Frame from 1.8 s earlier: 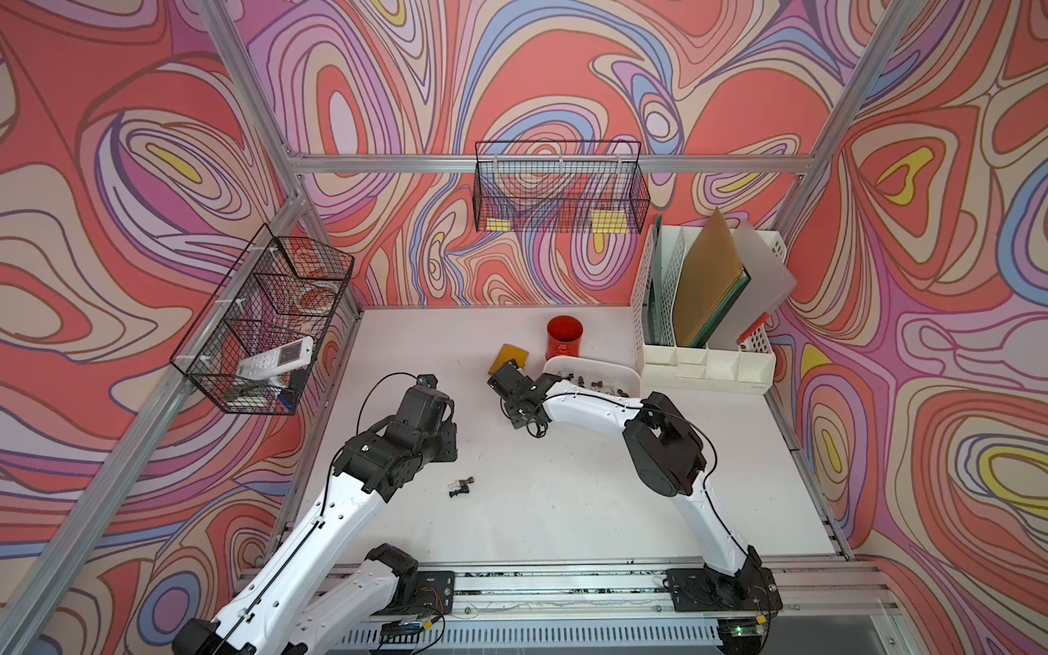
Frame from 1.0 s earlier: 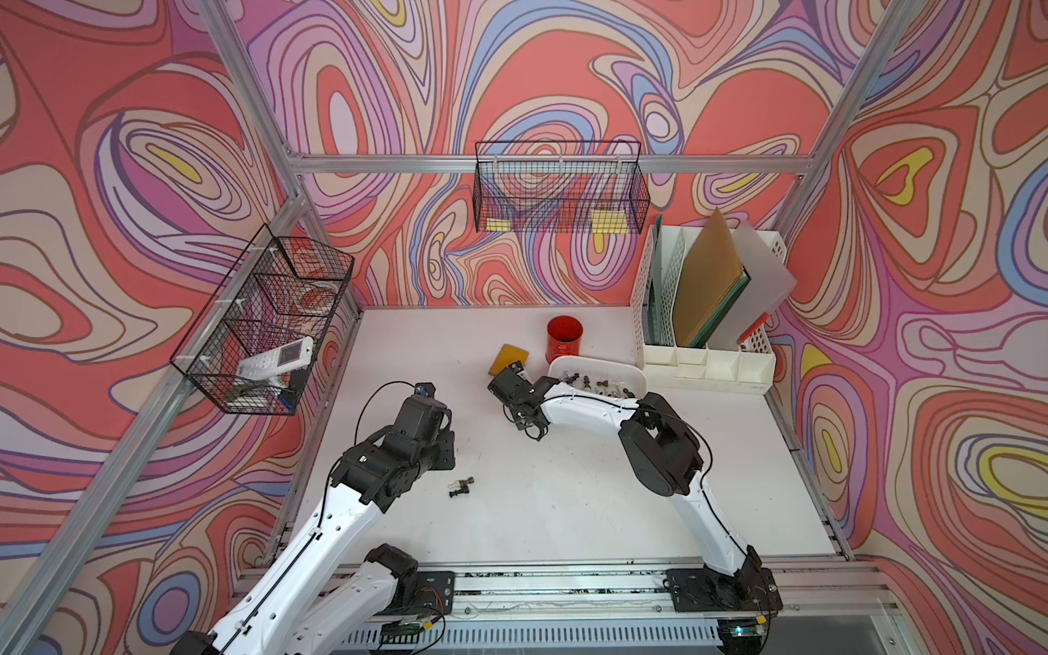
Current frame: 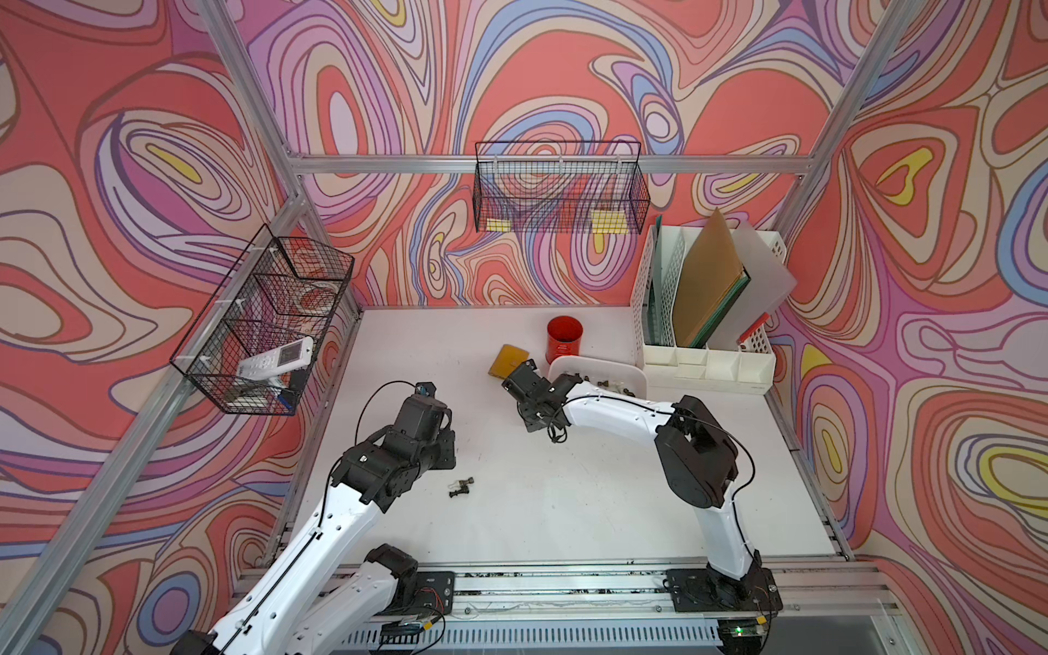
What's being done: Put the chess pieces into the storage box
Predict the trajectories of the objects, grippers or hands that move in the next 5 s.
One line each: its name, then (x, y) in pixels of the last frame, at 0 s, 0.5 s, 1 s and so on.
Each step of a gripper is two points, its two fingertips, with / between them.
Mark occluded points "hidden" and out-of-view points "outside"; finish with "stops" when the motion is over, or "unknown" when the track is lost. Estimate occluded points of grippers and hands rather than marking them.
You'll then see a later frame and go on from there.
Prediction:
robot's left gripper: (434, 440)/(448, 440) (434, 441)/(449, 441) (435, 441)/(450, 441) (436, 441)/(450, 440) (437, 442)/(451, 442) (450, 450)/(464, 450) (455, 466)/(470, 464) (451, 485)/(465, 481) (443, 493)/(453, 487) (429, 474)/(437, 467) (426, 468)/(435, 461)
robot's right gripper: (537, 414)/(549, 409) (538, 415)/(553, 410) (541, 421)/(556, 415) (539, 416)/(552, 413) (540, 418)/(544, 417) (550, 386)/(555, 385) (593, 375)/(604, 374) (510, 420)/(519, 413) (483, 468)/(486, 459) (471, 492)/(473, 482) (466, 497)/(467, 487)

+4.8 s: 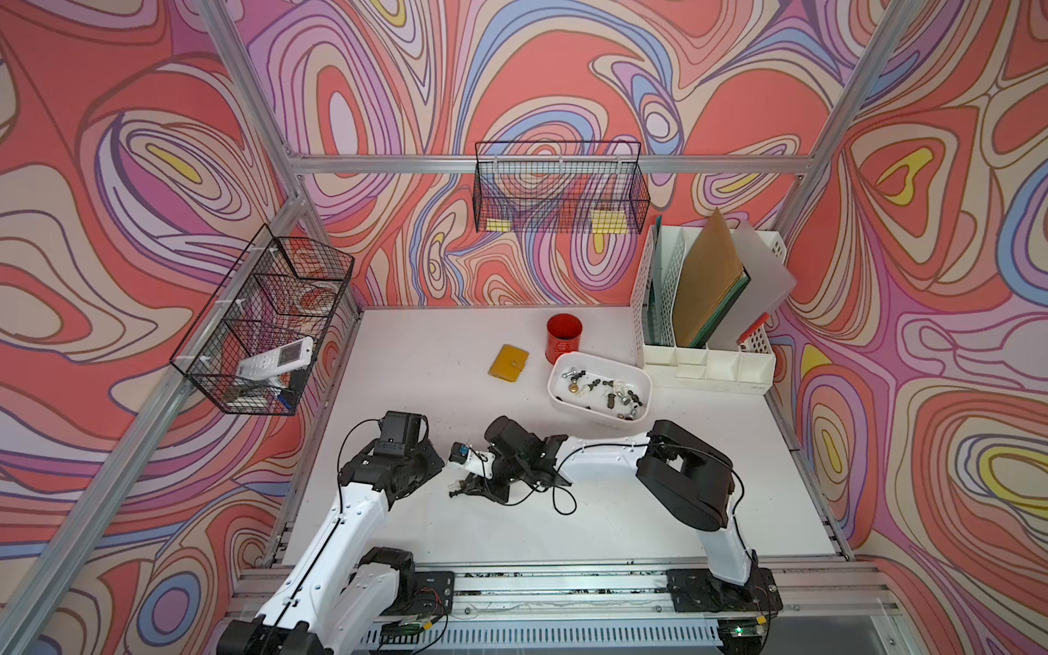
black chess piece: (458, 491) (458, 491) (458, 491) (458, 491) hidden hidden hidden hidden hidden (599, 395) (599, 395)
robot's left gripper: (425, 468)/(434, 461) (427, 468)/(436, 461) (426, 467)/(435, 460) (426, 467)/(435, 460) (427, 467)/(436, 460) (429, 468)/(438, 461) (432, 469)/(441, 463) (434, 471)/(443, 465) (439, 477)/(447, 470) (442, 490)/(450, 483) (443, 489)/(451, 482)
robot's right gripper: (466, 493)/(467, 483) (466, 497)/(467, 487) (463, 498)/(465, 486) (463, 495)/(464, 488) (472, 498)/(473, 492) (513, 432)/(516, 428) (593, 369)/(599, 368) (593, 378)/(605, 377) (536, 396)/(545, 389) (482, 467)/(485, 453) (467, 475)/(467, 460)

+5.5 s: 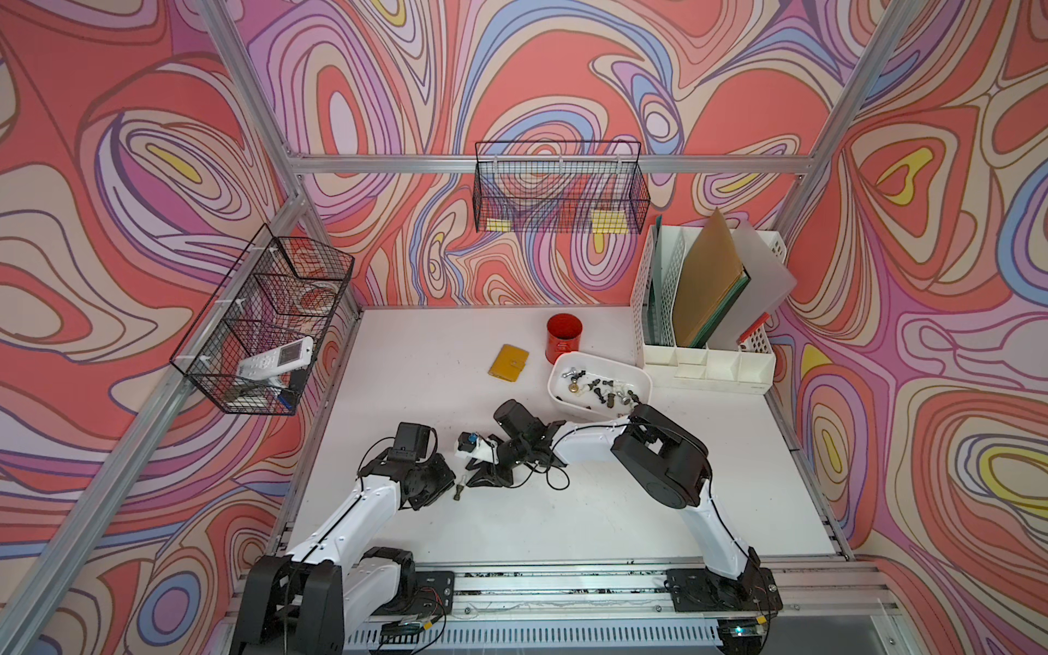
robot's right gripper: (468, 486)/(468, 471) (470, 487)/(470, 472) (463, 486)/(462, 472) (469, 489)/(469, 474) (462, 500)/(466, 484) (462, 490)/(467, 477) (463, 491)/(466, 482) (469, 481)/(471, 476) (523, 380)/(527, 377) (594, 368)/(599, 367) (589, 360)/(598, 359)

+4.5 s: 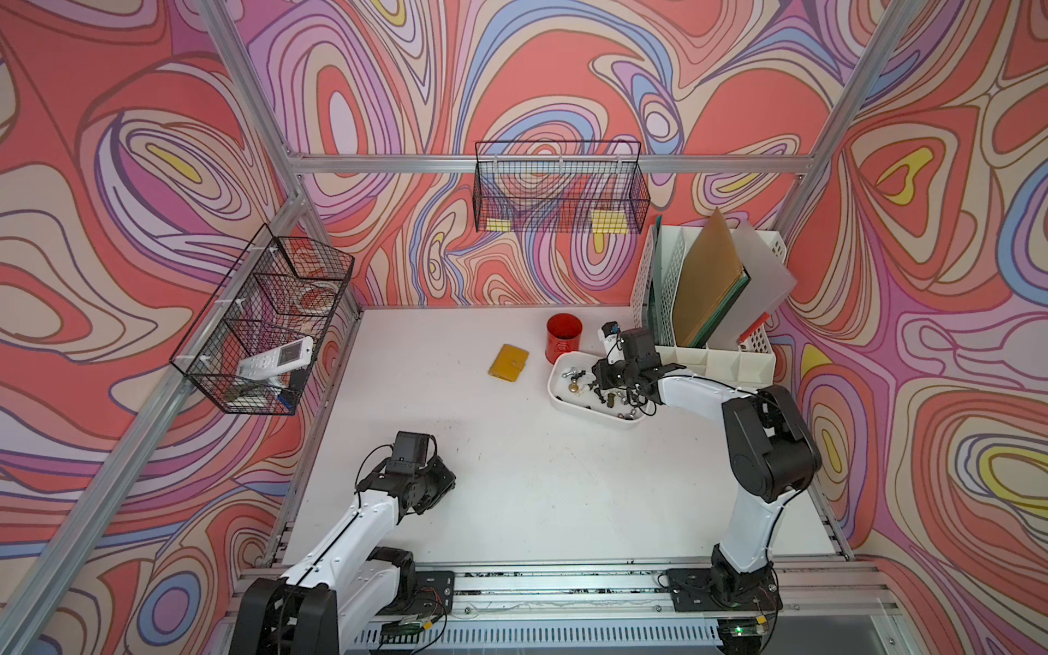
robot's left gripper: (445, 487)/(452, 479) (441, 491)/(450, 482) (442, 489)/(452, 481) (445, 489)/(456, 482) (448, 492)/(460, 486) (453, 492)/(463, 488) (458, 489)/(464, 487) (535, 403)/(541, 402) (588, 388)/(595, 388) (571, 372)/(584, 373) (438, 379)/(456, 379)
robot's right gripper: (593, 369)/(598, 368) (589, 358)/(599, 357) (592, 356)/(602, 354) (590, 357)/(599, 355) (589, 361)/(598, 359) (589, 360)/(598, 358) (589, 361)/(598, 359) (606, 349)/(614, 348) (620, 346)/(629, 346) (621, 347)/(630, 347) (682, 366)/(701, 369)

